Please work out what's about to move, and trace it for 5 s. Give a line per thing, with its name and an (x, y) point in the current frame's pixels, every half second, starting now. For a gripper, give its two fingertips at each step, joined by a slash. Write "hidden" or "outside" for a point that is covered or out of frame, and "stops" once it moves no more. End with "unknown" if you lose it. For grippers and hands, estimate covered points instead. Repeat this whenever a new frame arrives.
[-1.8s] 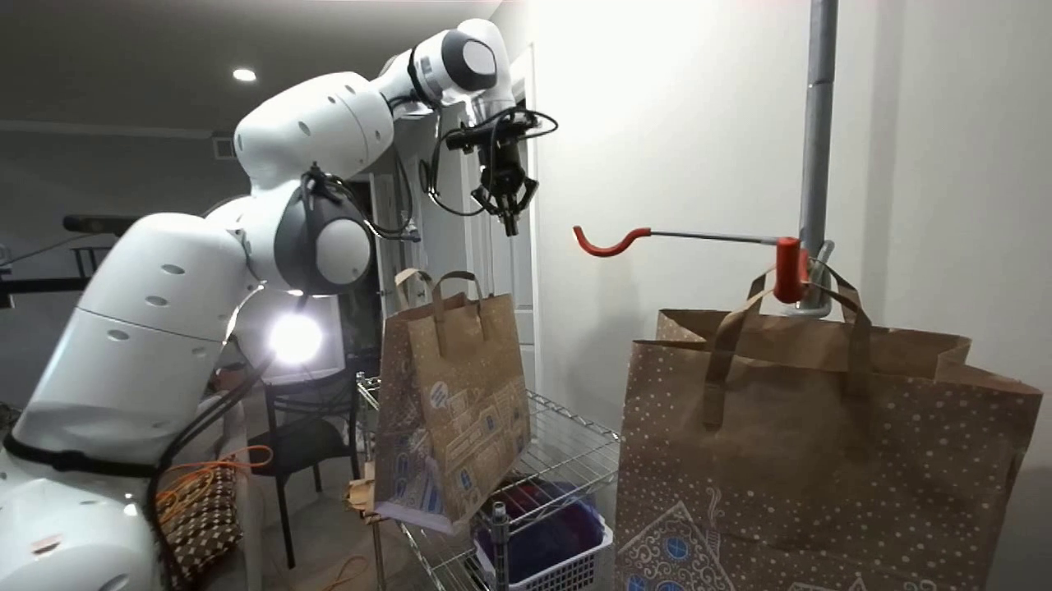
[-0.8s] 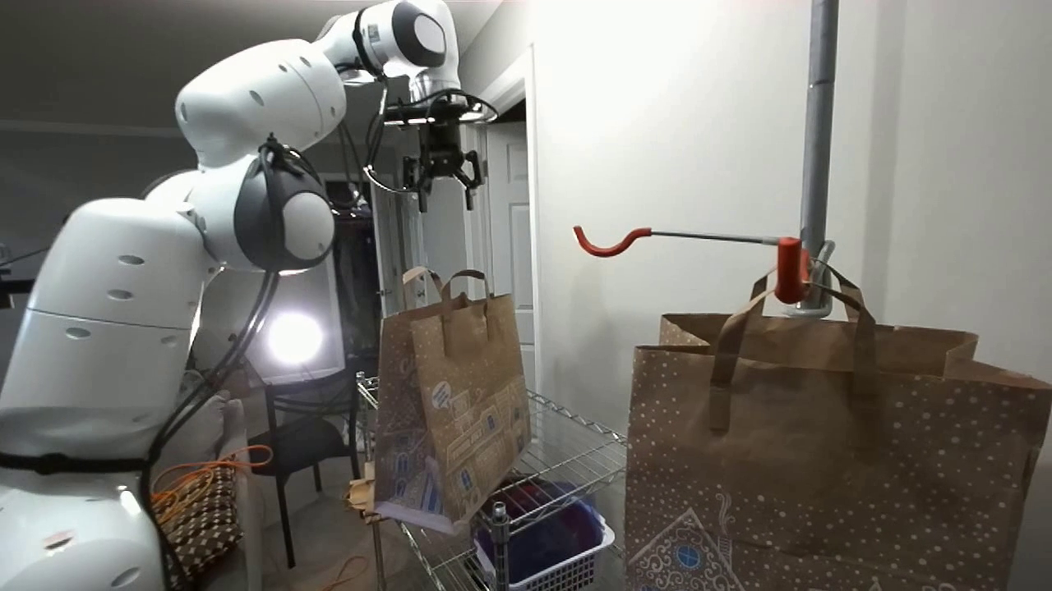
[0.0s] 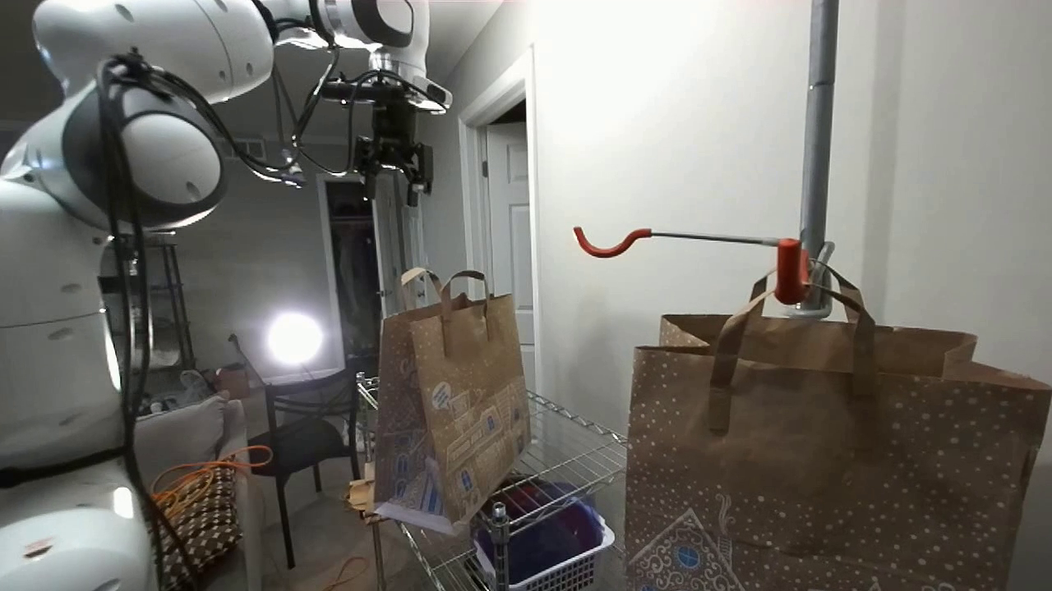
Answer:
gripper: (410, 205)/(372, 199) (388, 222)/(353, 212) (361, 251)/(326, 240) (328, 303)/(292, 290) (327, 370)/(289, 355) (335, 356)/(296, 345) (392, 302)/(351, 300) (446, 293)/(404, 292) (462, 284)/(421, 283) (472, 290)/(435, 277) (449, 279)/(413, 264)

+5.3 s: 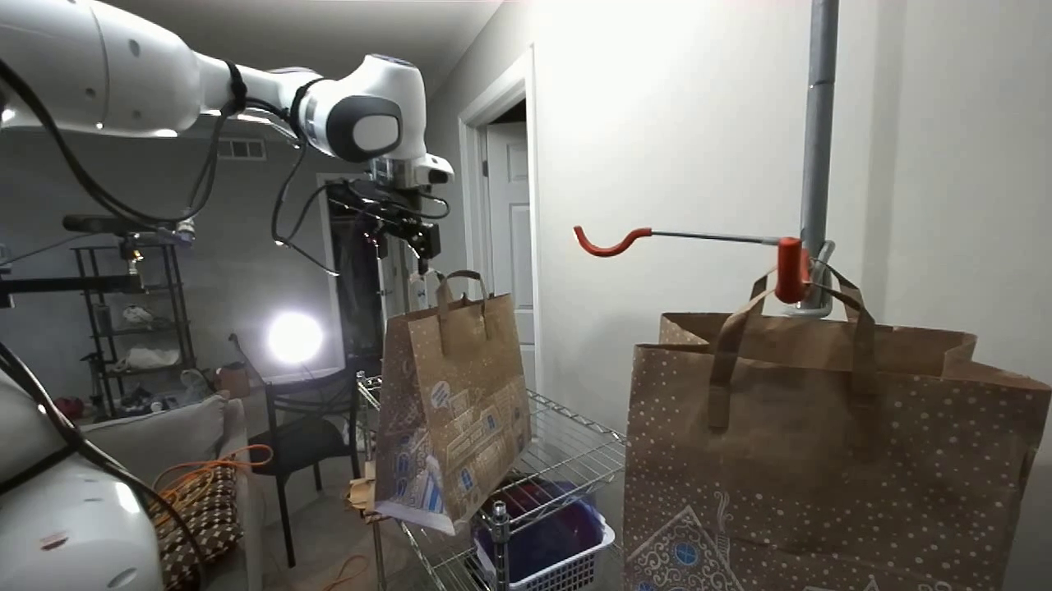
gripper: (421, 273)/(385, 259) (418, 275)/(380, 268) (428, 273)/(390, 278) (434, 268)/(400, 282) (453, 274)/(424, 289) (465, 281)/(440, 295) (458, 276)/(433, 290) (461, 267)/(437, 288) (463, 286)/(439, 304) (463, 300)/(446, 304) (455, 303)/(453, 303)

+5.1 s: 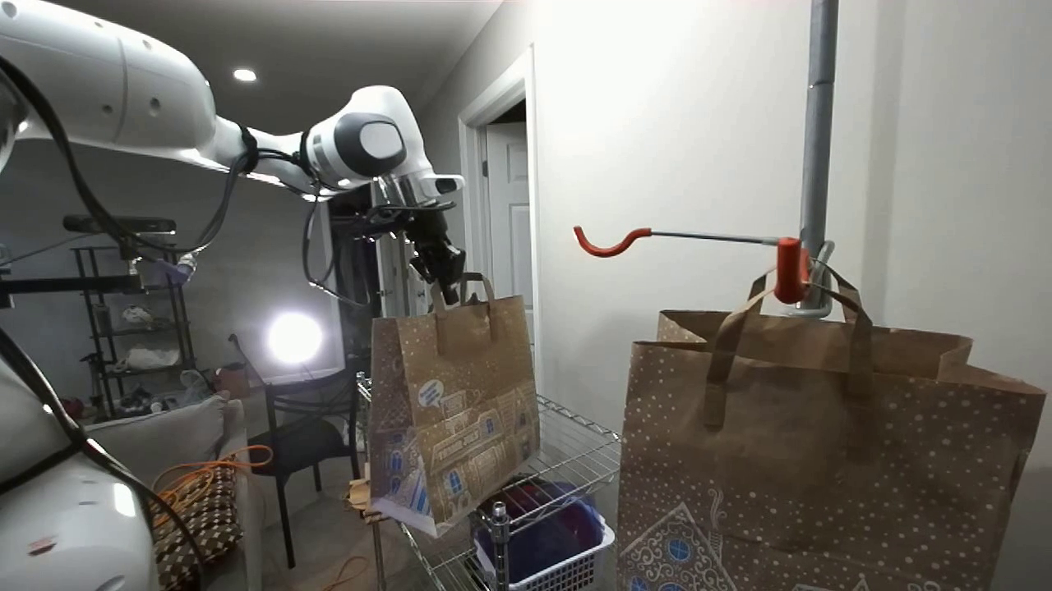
brown paper bag with house print: (452, 407) (450, 385) (421, 348) (484, 330) (494, 331) (514, 337) (536, 351) (546, 360) (542, 373) stops
gripper: (454, 303)/(453, 303) (439, 273)/(439, 273) (428, 221)/(427, 221) (472, 193)/(471, 194) (500, 206)/(499, 206) (519, 215)/(519, 215) (544, 221)/(544, 221) (554, 224)/(553, 224) (555, 241)/(555, 241) stops

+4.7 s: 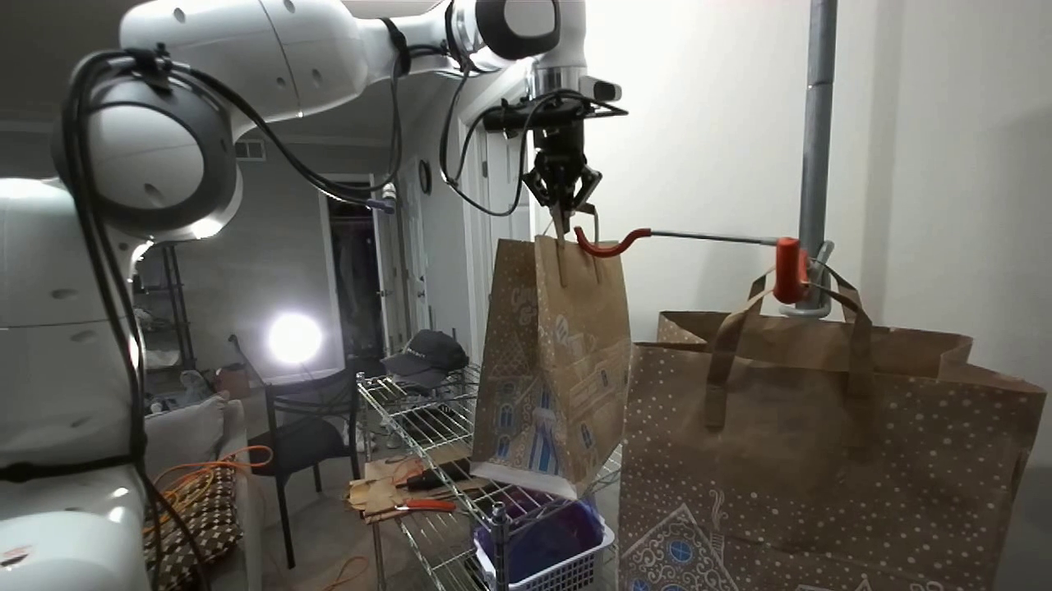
brown paper bag with house print: (554, 363) (546, 375) (542, 381) (532, 372) (530, 368) (540, 374) (550, 372) (573, 387) (591, 413) stops
gripper: (564, 234)/(563, 233) (555, 245)/(555, 245) (542, 249)/(541, 249) (536, 245)/(535, 245) (546, 238)/(546, 238) (559, 247)/(558, 247) (573, 247)/(573, 247) (592, 246)/(591, 245) (598, 247)/(578, 242) (578, 212)/(542, 209) (519, 154)/(489, 160)

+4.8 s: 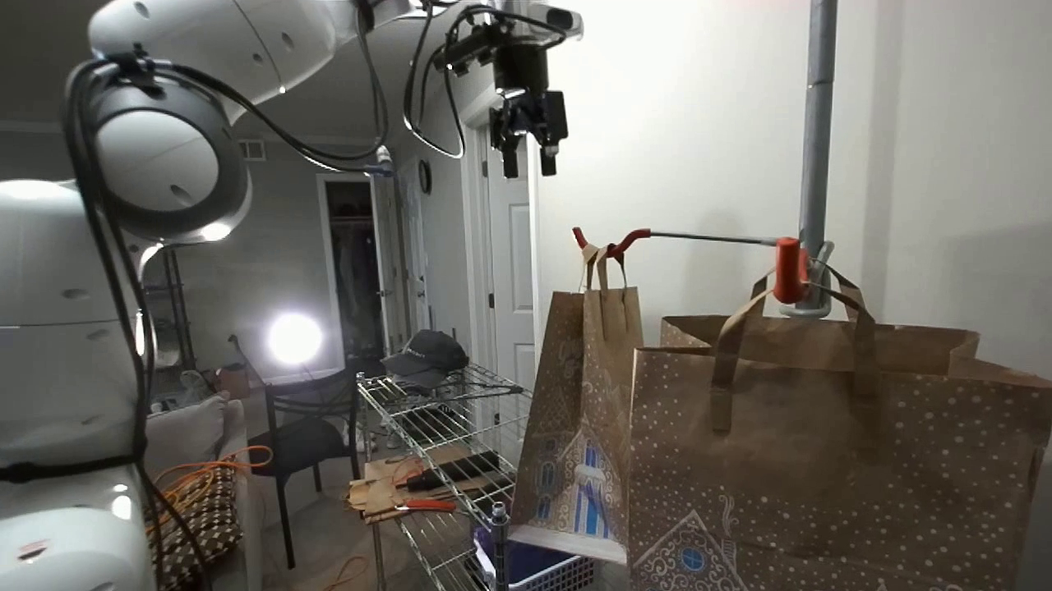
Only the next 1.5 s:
gripper: (548, 176)/(514, 178) (469, 145)/(446, 152) (430, 195)/(415, 197) (420, 266)/(407, 260)

